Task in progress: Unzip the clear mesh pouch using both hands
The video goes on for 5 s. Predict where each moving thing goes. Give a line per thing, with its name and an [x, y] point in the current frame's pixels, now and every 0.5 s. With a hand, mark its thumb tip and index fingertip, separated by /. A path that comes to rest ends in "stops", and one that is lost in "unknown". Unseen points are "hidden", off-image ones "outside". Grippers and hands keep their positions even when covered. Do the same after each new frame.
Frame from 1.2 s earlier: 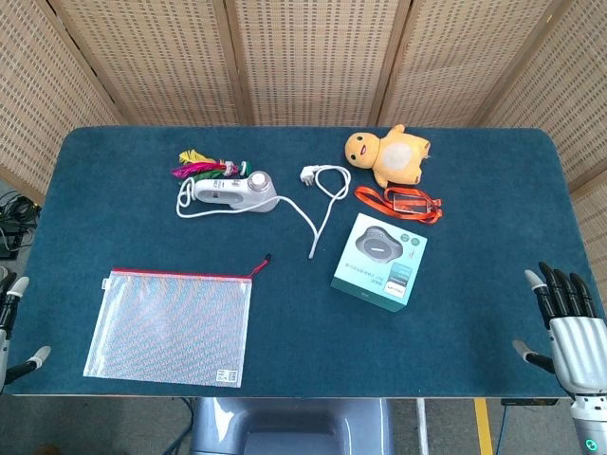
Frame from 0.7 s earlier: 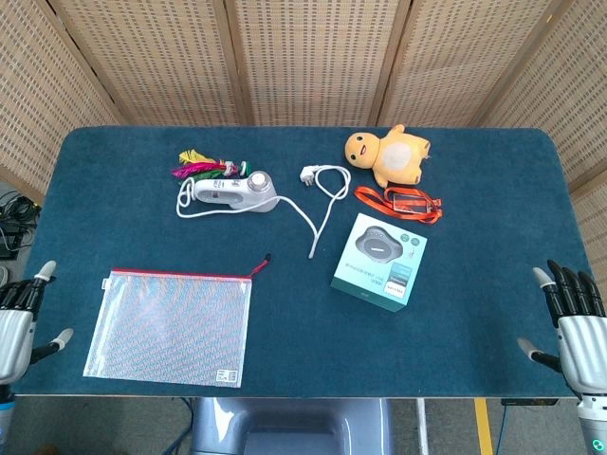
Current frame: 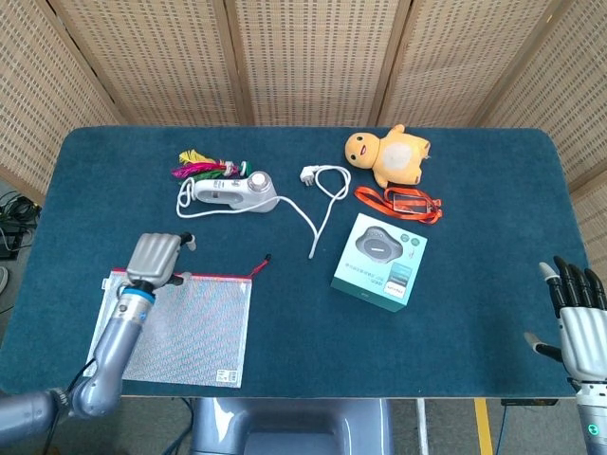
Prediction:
clear mesh pouch with red zipper: [172, 327] [172, 327] [172, 327] [172, 327] [172, 327] [172, 327] [174, 326] [181, 324] [204, 318] [231, 310] [246, 305]
left hand: [189, 275]/[193, 247] [238, 265]/[242, 252] [256, 269]/[260, 257] [261, 270]/[265, 260] [265, 271]/[267, 263] [268, 273]/[270, 267] [270, 272]/[272, 267] [271, 268]/[273, 263] [279, 266]/[282, 260] [293, 263]/[296, 256] [302, 258]/[306, 251]
right hand: [526, 335]/[542, 264] [531, 332]/[548, 263] [534, 332]/[551, 263] [533, 332]/[551, 263] [533, 333]/[551, 263] [533, 333]/[550, 263] [533, 333]/[550, 263] [522, 332]/[536, 262] [466, 320]/[466, 257] [390, 301]/[382, 252] [330, 292]/[326, 257]

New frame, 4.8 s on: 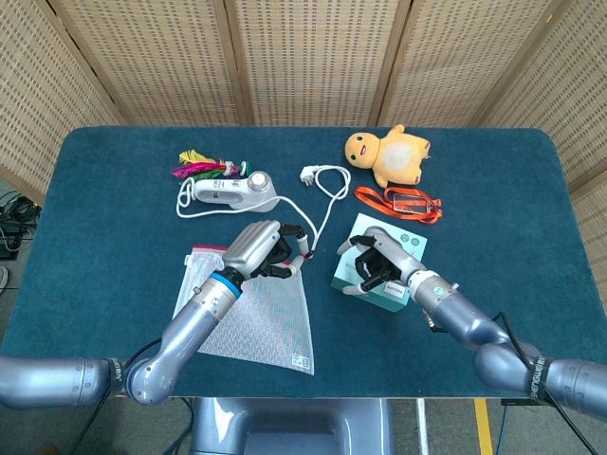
clear mesh pouch with red zipper: [245, 306] [249, 303] [251, 303] [253, 301] [256, 297] [261, 294] [274, 285] [287, 264] [299, 259] [287, 264] [274, 282]
left hand: [302, 259]/[305, 252] [303, 256]/[307, 249] [306, 256]/[310, 249] [305, 255]/[309, 249] [296, 251]/[299, 244] [273, 242]/[277, 235] [239, 233]/[243, 225] [199, 225]/[202, 217] [167, 227]/[170, 222] [174, 246]/[172, 189] [122, 256]/[113, 186]
right hand: [344, 290]/[340, 252] [309, 296]/[306, 264] [298, 283]/[301, 268] [301, 272]/[304, 260] [303, 266]/[306, 255] [305, 261]/[307, 250] [318, 249]/[321, 237] [343, 230]/[348, 219] [366, 228]/[372, 217] [359, 252]/[377, 189] [406, 272]/[410, 201]

